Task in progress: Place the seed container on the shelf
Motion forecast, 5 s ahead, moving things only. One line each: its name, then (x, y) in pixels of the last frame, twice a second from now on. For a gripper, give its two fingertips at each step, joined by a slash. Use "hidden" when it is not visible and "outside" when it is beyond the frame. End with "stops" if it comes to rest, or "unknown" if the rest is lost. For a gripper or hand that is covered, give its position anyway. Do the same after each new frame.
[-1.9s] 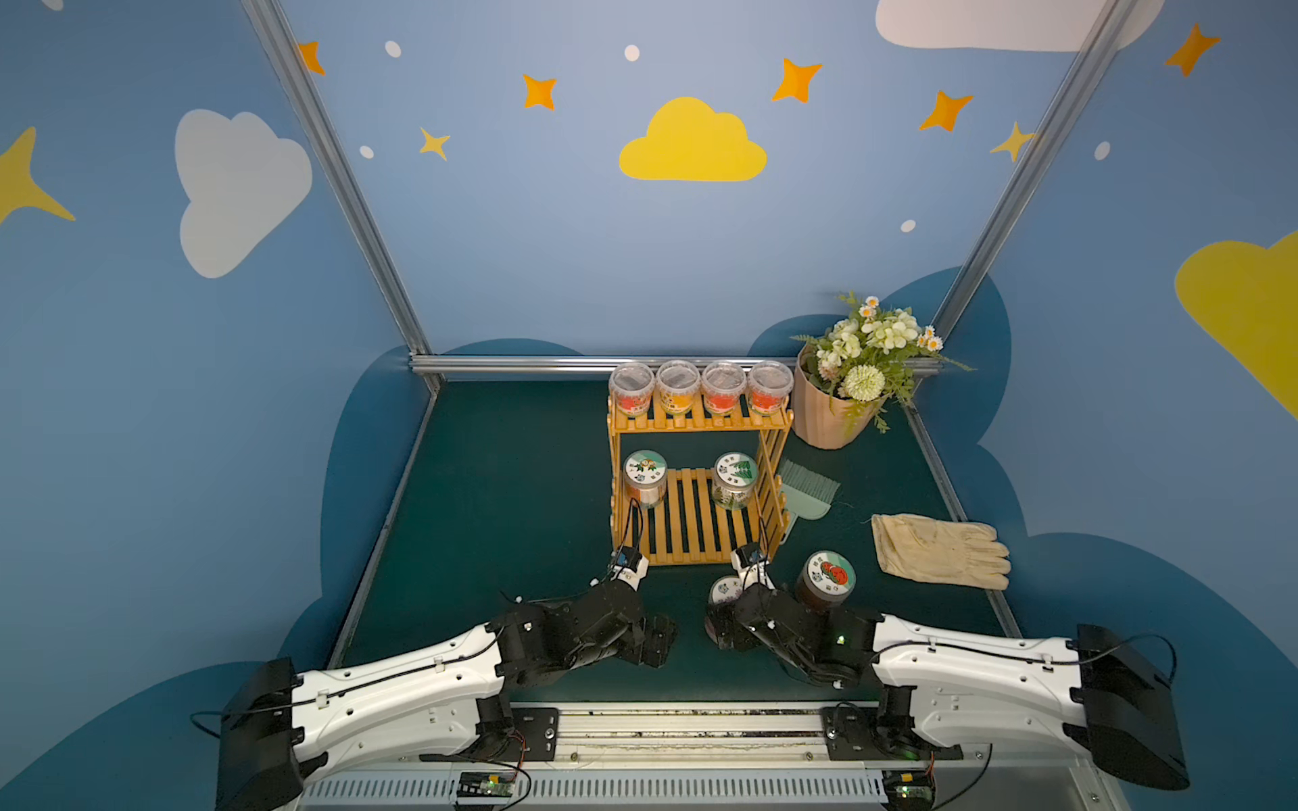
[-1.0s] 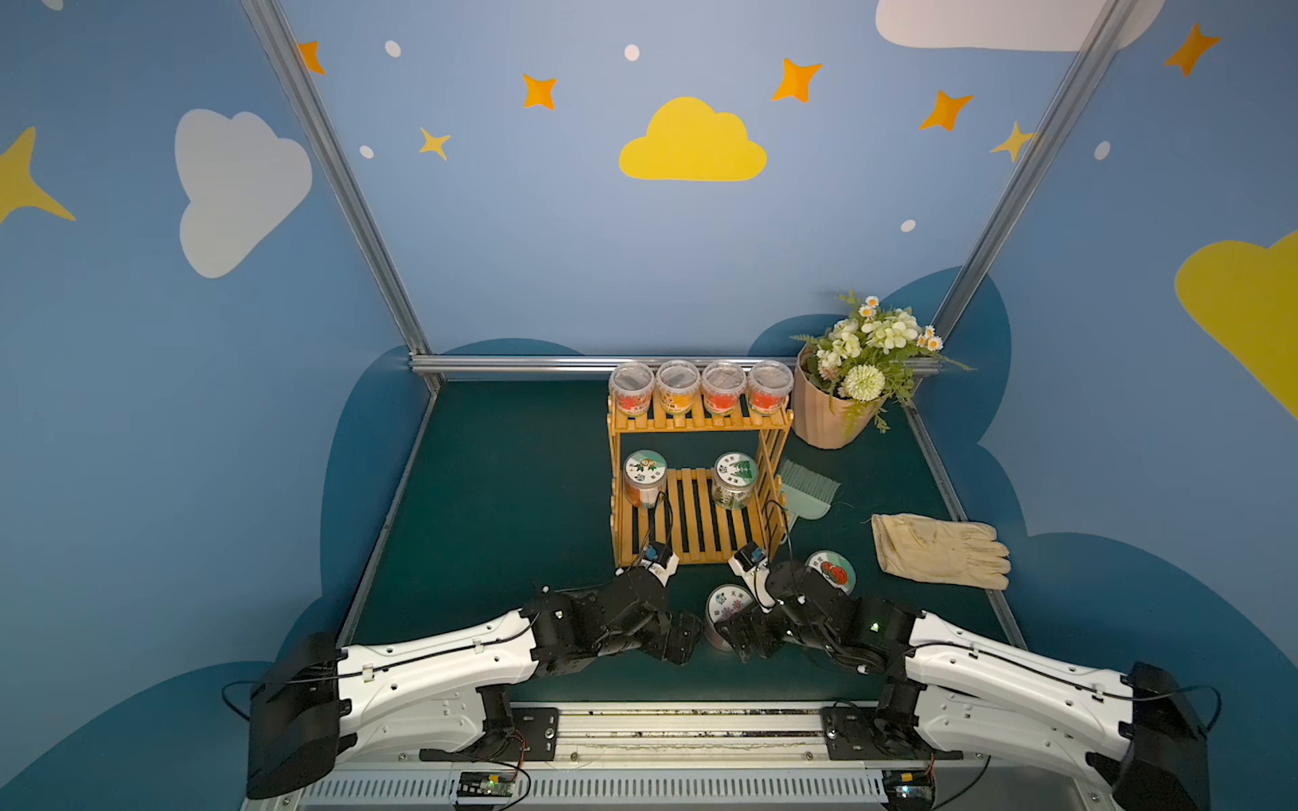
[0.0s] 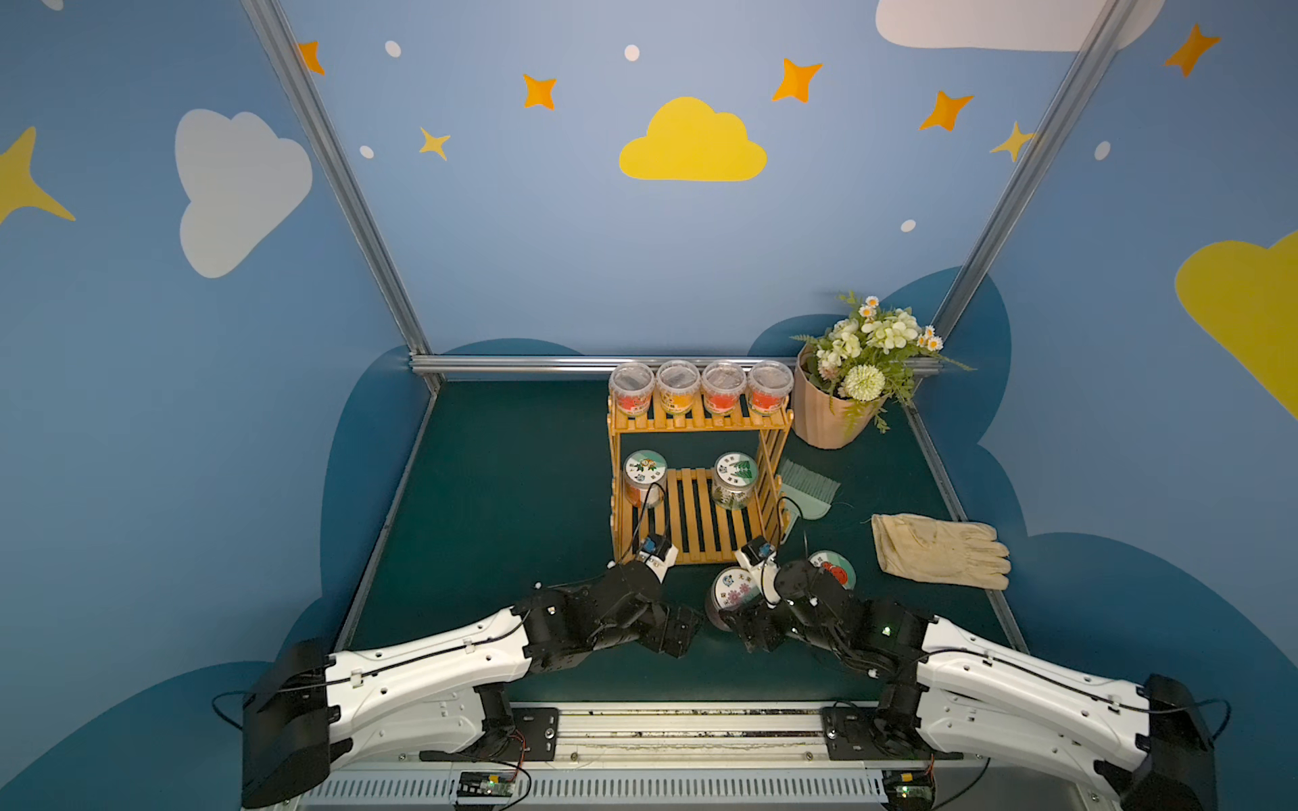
seed container with pink flower lid: (732, 598) (717, 570) (682, 547) (665, 537) (651, 535) (653, 534) (652, 530) stops
left gripper: (700, 614)/(684, 655) (670, 587)/(658, 629) (653, 581)/(641, 623) (642, 577)/(634, 618) (637, 577)/(628, 617) (637, 580)/(626, 622) (636, 582)/(624, 625) (632, 583)/(621, 626) (632, 584)/(621, 626) (641, 586)/(627, 626) (667, 591)/(651, 631)
right gripper: (726, 610)/(748, 647) (701, 576)/(721, 614) (664, 550)/(680, 585) (649, 535)/(661, 570) (634, 529)/(647, 565) (643, 541)/(660, 575) (645, 542)/(664, 576) (643, 537)/(661, 570) (654, 538)/(674, 571) (688, 549)/(712, 586) (748, 555)/(768, 595)

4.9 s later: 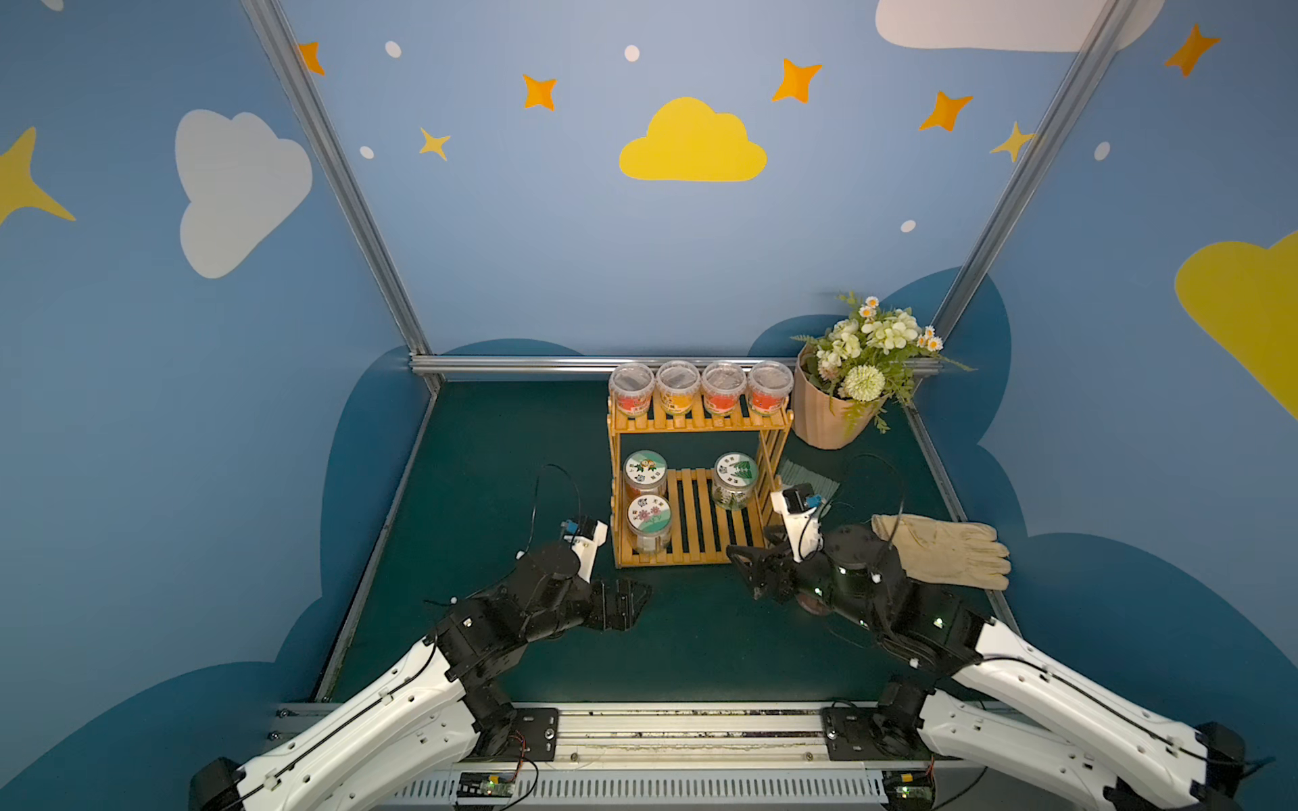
seed container with red tomato lid: (823, 582) (823, 582) (823, 582) (825, 584) (824, 591) (796, 611) (770, 630) (750, 636) (743, 629) (735, 633) (728, 637)
left gripper: (649, 586)/(635, 626) (716, 605)/(694, 644) (776, 620)/(750, 656) (788, 614)/(765, 650) (790, 609)/(768, 646) (765, 602)/(749, 641) (740, 596)/(728, 636) (711, 593)/(699, 636) (697, 601)/(684, 644) (704, 607)/(690, 650) (709, 612)/(695, 654)
right gripper: (732, 554)/(755, 594) (792, 558)/(804, 597) (819, 558)/(829, 596) (819, 558)/(826, 597) (814, 563)/(821, 602) (786, 593)/(800, 630) (759, 621)/(779, 657) (733, 633)/(755, 668) (726, 626)/(743, 663) (724, 641)/(748, 675) (723, 652)/(753, 685)

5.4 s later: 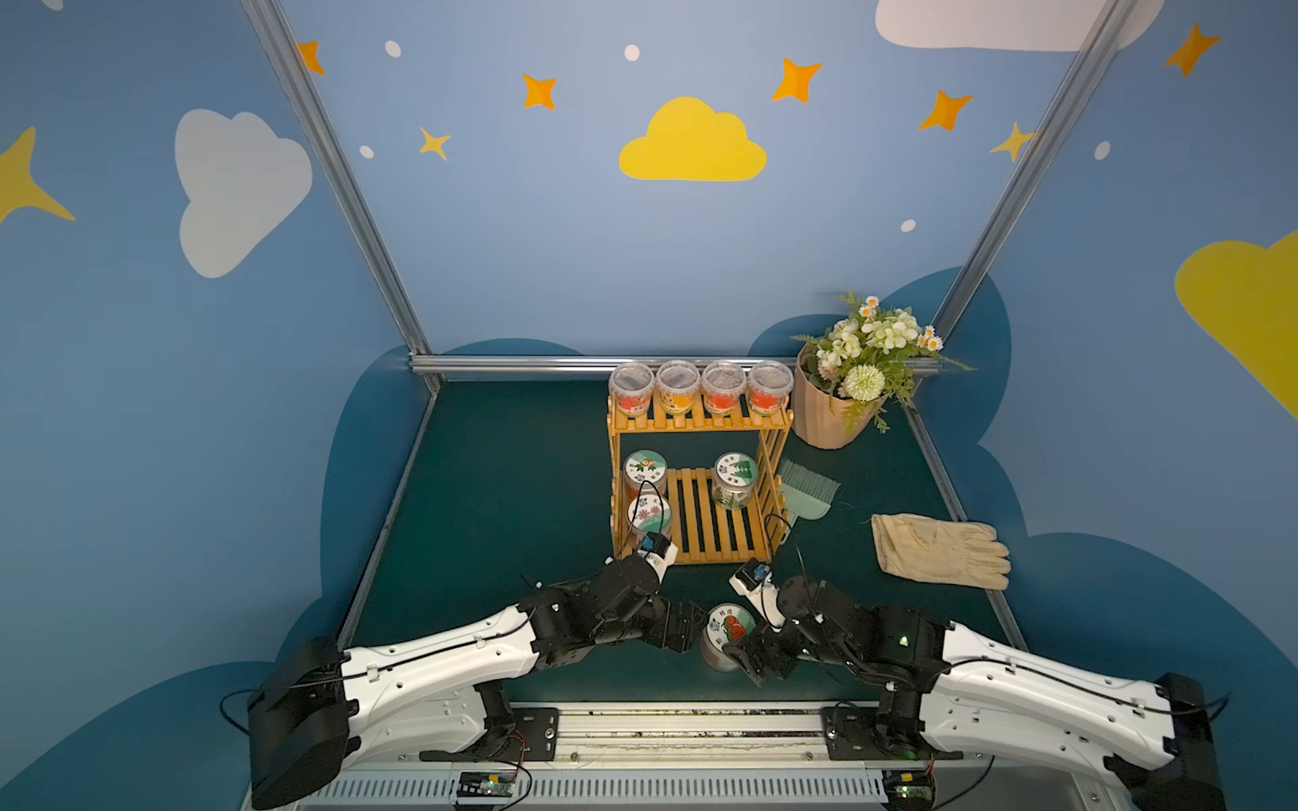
seed container with red tomato lid: (728, 637) (728, 637) (726, 643) (723, 647) (721, 649) (719, 651) (717, 652) (717, 647) (723, 611) (736, 563) (736, 548)
right gripper: (730, 643)/(759, 681) (724, 641)/(750, 679) (713, 641)/(740, 677) (705, 640)/(733, 674) (709, 643)/(736, 677) (714, 649)/(740, 684) (713, 656)/(740, 692) (711, 656)/(739, 693) (709, 623)/(733, 660) (713, 565)/(725, 602) (710, 544)/(717, 582)

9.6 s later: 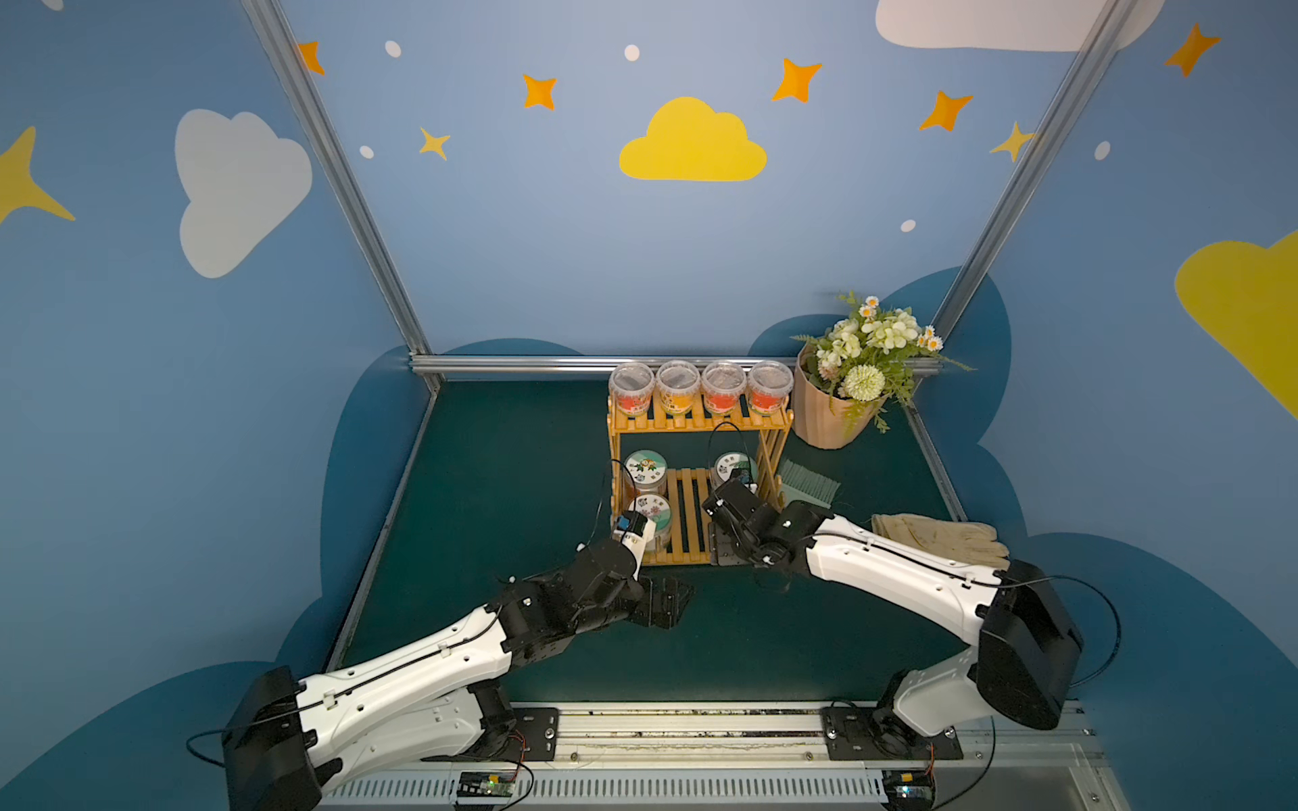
left gripper: (692, 586)/(675, 626) (689, 586)/(675, 626) (692, 584)/(675, 624) (684, 582)/(670, 624) (635, 551)/(625, 594) (548, 497)/(552, 531) (552, 515)/(556, 547) (568, 519)/(570, 549) (561, 511)/(563, 541) (554, 503)/(556, 532) (550, 499)/(552, 527)
right gripper: (708, 525)/(718, 564) (710, 517)/(722, 554) (714, 513)/(720, 551) (737, 520)/(743, 560) (815, 507)/(811, 545) (860, 497)/(852, 529) (834, 493)/(827, 525) (815, 499)/(813, 529) stops

